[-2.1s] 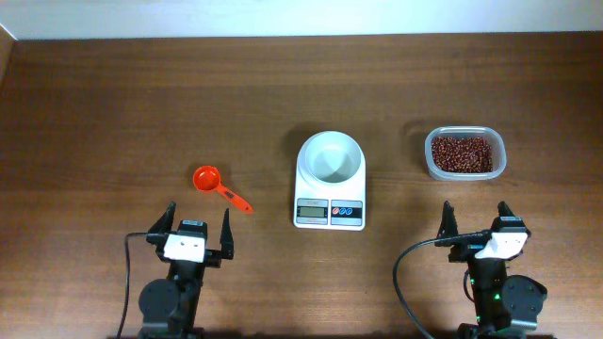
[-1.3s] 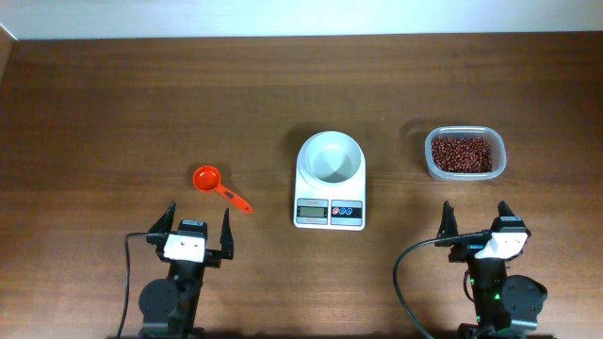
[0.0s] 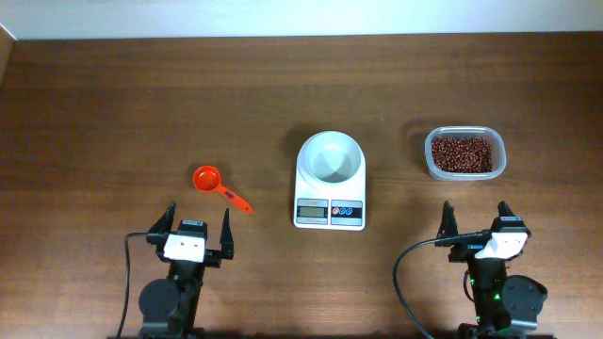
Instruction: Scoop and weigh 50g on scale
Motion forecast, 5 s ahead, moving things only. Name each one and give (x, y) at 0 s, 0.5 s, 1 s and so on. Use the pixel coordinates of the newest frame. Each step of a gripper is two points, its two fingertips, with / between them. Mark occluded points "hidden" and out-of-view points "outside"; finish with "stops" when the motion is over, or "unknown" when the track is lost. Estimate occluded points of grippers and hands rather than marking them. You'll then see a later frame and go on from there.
robot's left gripper: (174, 204)/(225, 211) (167, 205)/(220, 211) (167, 199)/(220, 203) (167, 199)/(220, 203) (170, 196)/(221, 199) (187, 178)/(237, 187) (179, 197)/(224, 184) (167, 209)/(203, 189) (167, 195)/(188, 177) (178, 191)/(199, 173) (187, 190)/(200, 178)

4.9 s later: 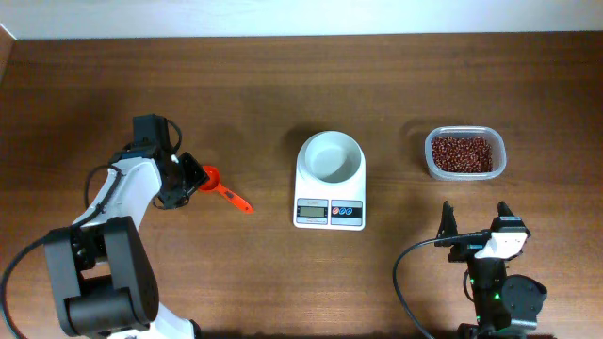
orange measuring scoop: (219, 187) (219, 187) (218, 188) (218, 188) (218, 206) (216, 206) (211, 220) (221, 216) (225, 216) (248, 216) (275, 216)
robot's left gripper: (186, 191)/(201, 178) (197, 188)/(202, 183) (199, 184)/(199, 184) (197, 189)/(197, 189) (194, 211)/(194, 211) (192, 211)/(192, 211) (189, 227)/(189, 227) (199, 226)/(199, 226) (204, 226)/(204, 226) (240, 226)/(240, 226) (254, 220)/(254, 220)
robot's right gripper: (448, 203)/(498, 204) (448, 203)/(498, 204) (448, 203)/(498, 204) (448, 203)/(498, 204) (448, 203)/(498, 204) (448, 203)/(498, 204) (448, 203)/(498, 204) (414, 219)/(425, 219) (400, 224)/(405, 234) (342, 250)/(350, 239) (303, 230)/(316, 230)

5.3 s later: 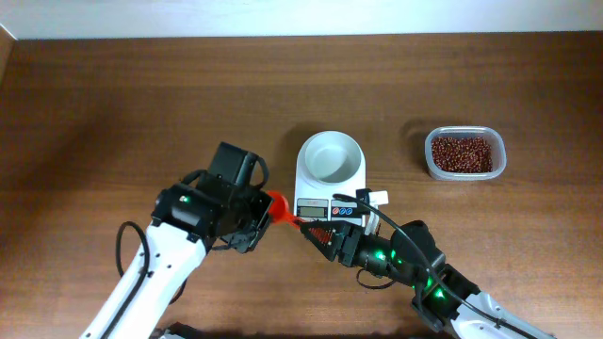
orange measuring scoop: (291, 216) (296, 218) (301, 220) (301, 220) (306, 232) (313, 245) (380, 233) (426, 220) (437, 215) stops
robot's left gripper: (267, 220)/(267, 220) (281, 223)/(281, 223) (280, 227)/(280, 227) (279, 229)/(279, 229) (279, 232)/(279, 232) (272, 243)/(287, 218) (267, 252)/(292, 209) (267, 252)/(292, 209) (305, 227)/(305, 227) (329, 214)/(329, 214) (333, 208)/(333, 208)
robot's right gripper: (304, 226)/(313, 228) (304, 228)/(311, 229) (306, 229)/(310, 230) (309, 229)/(310, 230) (310, 235)/(310, 236) (315, 246)/(315, 246) (380, 244)/(380, 244) (436, 229)/(436, 229) (441, 230)/(441, 230) stops

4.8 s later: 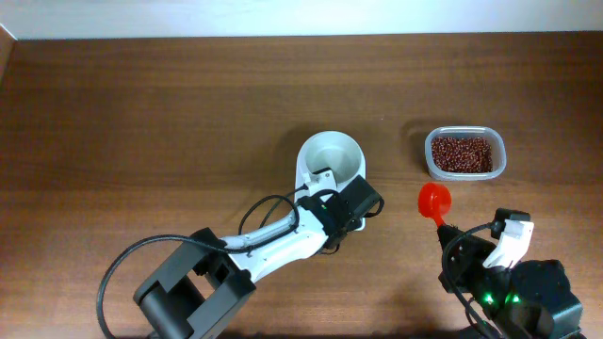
orange measuring scoop: (440, 214) (440, 214) (440, 214) (440, 214) (436, 191) (430, 186) (432, 193) (432, 197) (432, 199) stops
robot's left gripper: (332, 213)/(332, 213) (332, 207)/(332, 207) (332, 208)/(332, 208) (332, 208)/(332, 208) (262, 215)/(311, 228) (261, 206)/(292, 247) (237, 188)/(270, 229) (241, 190)/(273, 232) (237, 185)/(266, 230) (244, 186)/(270, 231) (244, 186)/(270, 231)
robot's right gripper: (443, 228)/(443, 228) (443, 228)/(443, 228) (443, 228)/(443, 228) (443, 228)/(443, 228) (454, 207)/(454, 207) (429, 201)/(429, 201) (435, 207)/(435, 207) (434, 209)/(434, 209) (434, 210)/(434, 210) (434, 210)/(434, 210) (425, 208)/(425, 208)

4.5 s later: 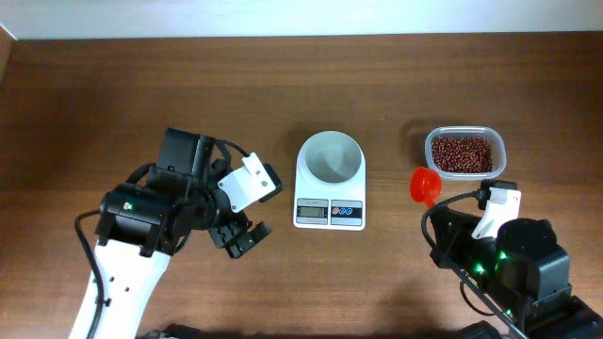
orange measuring scoop: (432, 199) (427, 199) (422, 199) (425, 197) (458, 178) (482, 162) hidden hidden hidden (477, 161) (473, 162)
robot's right gripper: (434, 210)/(435, 210) (425, 208)/(425, 208) (424, 211)/(424, 211) (424, 211)/(424, 211) (462, 182)/(462, 182) (480, 184)/(481, 184) (477, 186)/(478, 186) (473, 154)/(473, 154) (485, 157)/(485, 157) (478, 168)/(479, 168) (469, 169)/(469, 169)

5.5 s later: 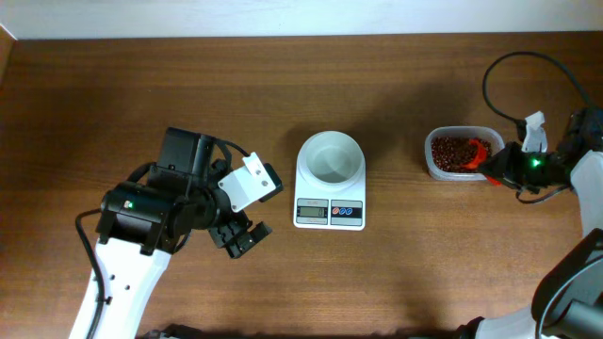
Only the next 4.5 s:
orange measuring scoop: (480, 159) (485, 154) (497, 151) (446, 149) (395, 147) (374, 149) (360, 153) (355, 156) stops
robot's right gripper: (480, 167)/(480, 167) (488, 163)/(488, 163) (500, 158)/(500, 158) (473, 150)/(473, 150) (402, 156)/(402, 156) (375, 157)/(376, 157) (362, 163)/(362, 162) (360, 163)/(360, 163) stops

